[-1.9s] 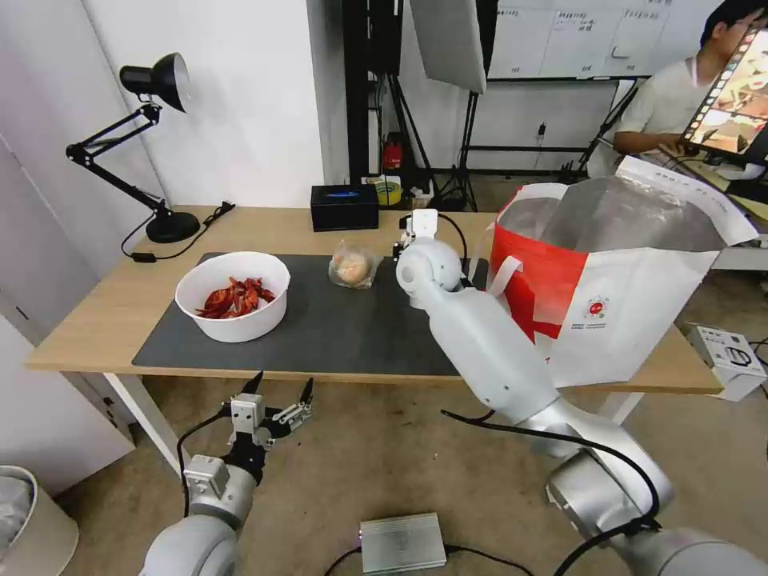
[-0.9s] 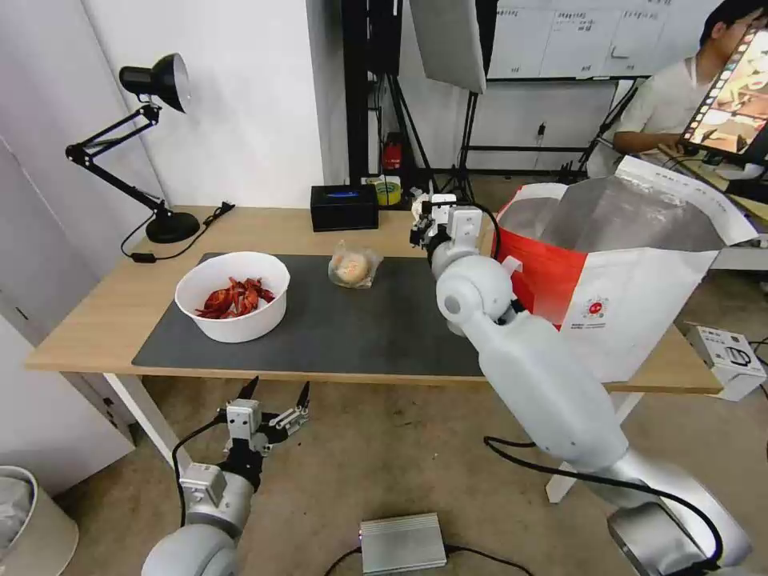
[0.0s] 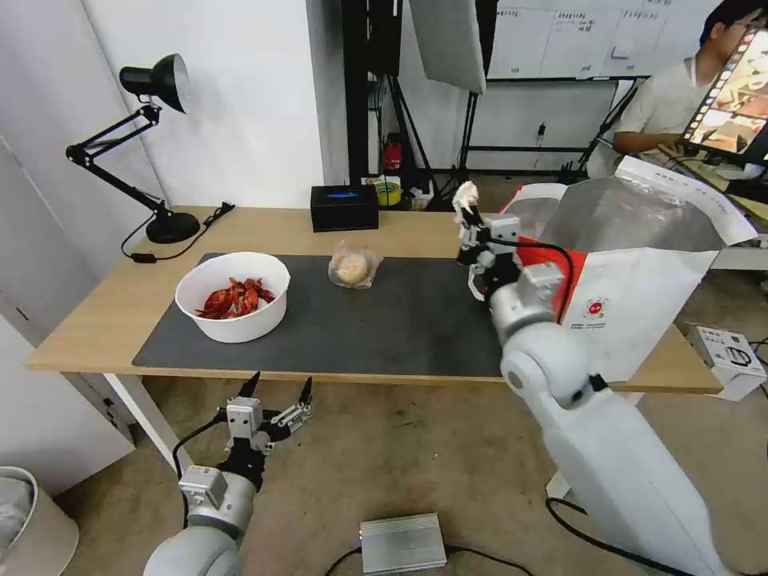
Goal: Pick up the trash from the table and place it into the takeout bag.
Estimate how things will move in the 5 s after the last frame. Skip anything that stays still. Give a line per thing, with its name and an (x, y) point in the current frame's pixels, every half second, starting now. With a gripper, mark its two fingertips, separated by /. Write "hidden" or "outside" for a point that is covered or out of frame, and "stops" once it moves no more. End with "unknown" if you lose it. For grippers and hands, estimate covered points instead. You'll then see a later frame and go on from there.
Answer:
crumpled white tissue: (464, 199) (522, 185) (560, 182) (583, 186) hidden hidden hidden hidden hidden hidden hidden
robot's left gripper: (257, 376)/(311, 380) (265, 377)/(318, 382) (271, 380)/(324, 385) (274, 379)/(327, 385) (271, 378)/(324, 383) (275, 378)/(327, 383) (271, 376)/(324, 380) (264, 374)/(318, 377) (259, 371)/(313, 375) (259, 371)/(312, 375) (255, 377)/(309, 381)
robot's right gripper: (462, 208)/(462, 208) (522, 194)/(521, 194) (558, 188)/(557, 188) (582, 194)/(582, 194) (603, 201)/(573, 199) (626, 204)/(561, 201) (624, 185)/(556, 181) (525, 248)/(469, 256) (498, 341)/(445, 352) (499, 384)/(446, 394) (497, 386)/(444, 396)

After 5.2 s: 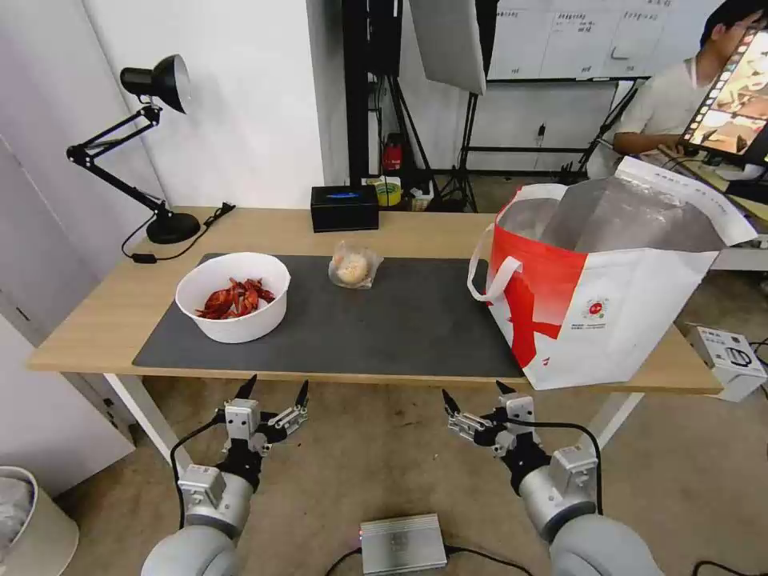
bun in clear plastic wrapper: (353, 266) (353, 266) (353, 266) (353, 266) (353, 266) (353, 267) (353, 267) (350, 269) (349, 270) (357, 264) (385, 237)
robot's left gripper: (254, 378)/(308, 383) (253, 379)/(307, 383) (249, 378)/(304, 382) (242, 385)/(296, 387) (236, 390)/(291, 391) (236, 391)/(291, 392) (240, 392)/(295, 393) (238, 391)/(293, 392) stops
robot's right gripper: (497, 385)/(444, 394) (495, 380)/(443, 389) (470, 334)/(420, 343) (411, 278)/(368, 285) (392, 247)/(350, 249) (379, 239)/(340, 241) (377, 250)/(338, 250) (369, 262)/(332, 263) (359, 268)/(340, 268) (357, 262)/(356, 262) (376, 237)/(376, 237)

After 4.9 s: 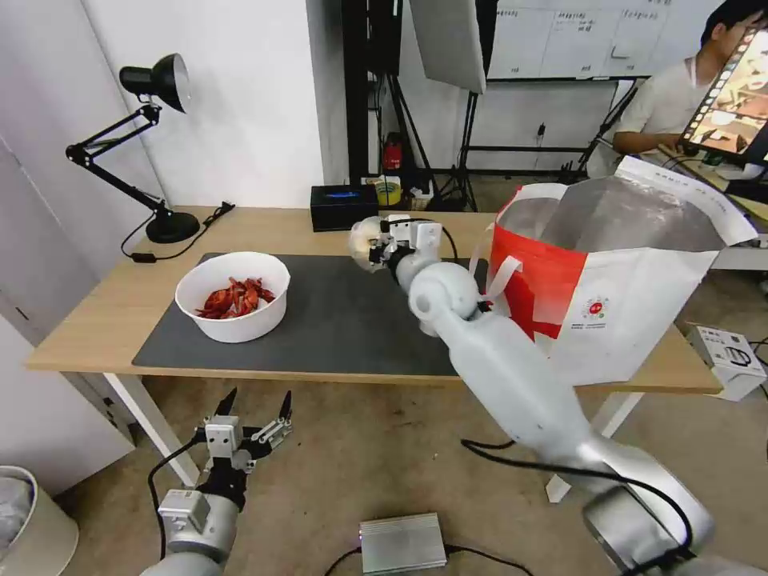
bun in clear plastic wrapper: (372, 242) (436, 215) (501, 188) (560, 169) (602, 186) (602, 199) (590, 211) (578, 223) (583, 231) (577, 233) hidden
robot's left gripper: (234, 391)/(290, 393) (229, 393)/(287, 395) (238, 394)/(295, 397) (250, 392)/(306, 396) (257, 391)/(313, 395) (261, 388)/(316, 392) (260, 388)/(315, 392) (255, 391)/(312, 394) (254, 393)/(312, 396) (259, 391)/(316, 395) (264, 390)/(320, 395)
robot's right gripper: (372, 240)/(371, 240) (400, 218)/(399, 218) (498, 191)/(497, 192) (579, 165)/(578, 165) (618, 181)/(616, 181) (647, 189)/(604, 189) (663, 195)/(588, 195) (666, 194)/(591, 193) (652, 225)/(587, 212) (642, 236)/(584, 213) (640, 234)/(588, 204)

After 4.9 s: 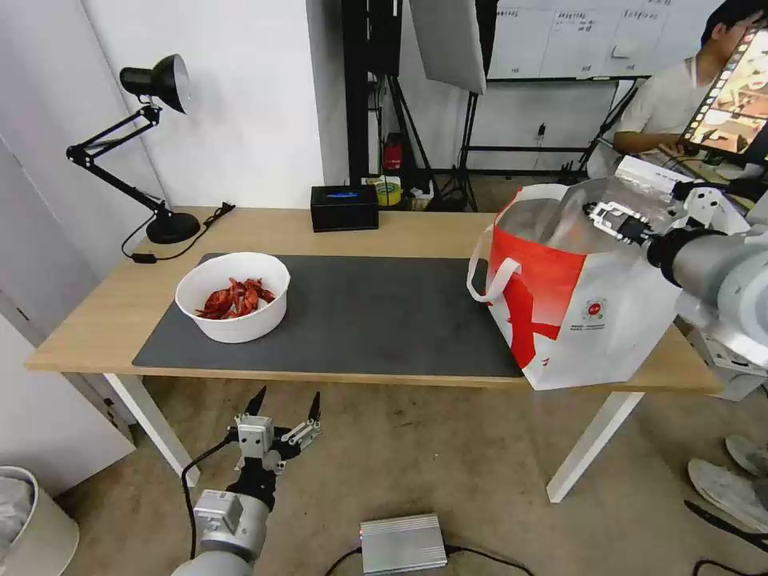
robot's left gripper: (263, 390)/(319, 395) (265, 386)/(320, 390) (263, 385)/(318, 388) (258, 383)/(312, 386) (246, 381)/(302, 384) (245, 383)/(300, 385) (244, 385)/(300, 386) (243, 384)/(299, 386) (195, 328)/(252, 324) (167, 290)/(218, 276) (162, 295)/(213, 282)
robot's right gripper: (638, 237)/(586, 208) (640, 221)/(588, 192) (592, 176)/(539, 168) (532, 193)/(485, 214) (498, 277)/(448, 298) (512, 346)/(458, 354) (517, 378)/(463, 381) stops

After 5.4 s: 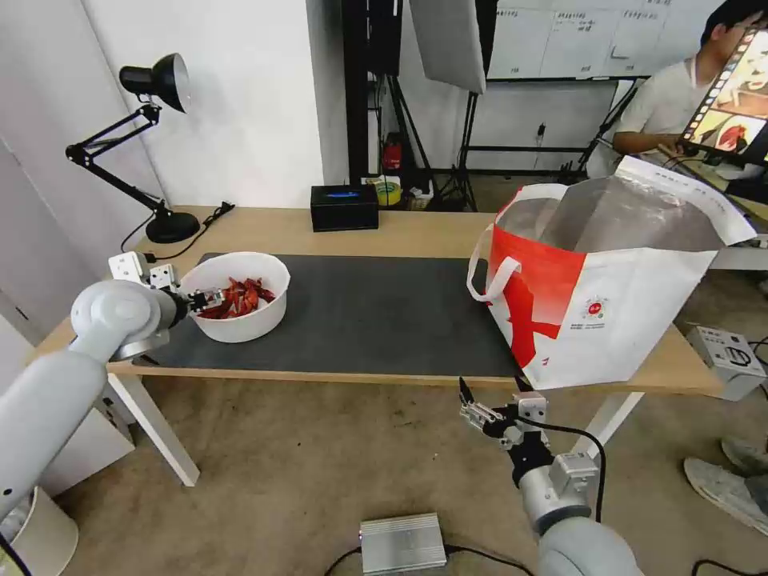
white bowl of crayfish shells: (233, 296) (247, 295) (261, 293) (286, 260) (359, 209) (446, 152) (503, 150) (553, 162) (574, 180) (577, 199) (566, 212)
robot's left gripper: (177, 310)/(222, 295) (195, 303)/(216, 296) (209, 292)/(209, 292) (229, 251)/(229, 251) (286, 198)/(287, 198) (378, 138)/(379, 138) (441, 125)/(441, 125) (485, 136)/(485, 136) (504, 166)/(504, 166) (512, 178)/(512, 178) (509, 175)/(526, 172)

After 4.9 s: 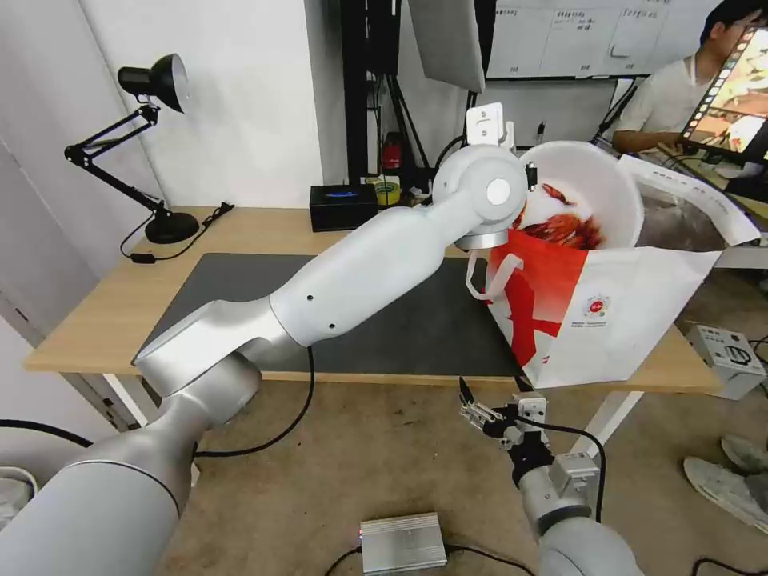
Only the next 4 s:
white bowl of crayfish shells: (574, 205) (536, 241) (530, 247) stops
robot's left gripper: (510, 176)/(520, 175) (502, 173)/(548, 166) (421, 178)/(479, 174) (294, 214)/(347, 215) (222, 266)/(276, 267) (170, 325)/(226, 319) (161, 352)/(218, 343) (161, 367)/(217, 358) (160, 379)/(216, 370)

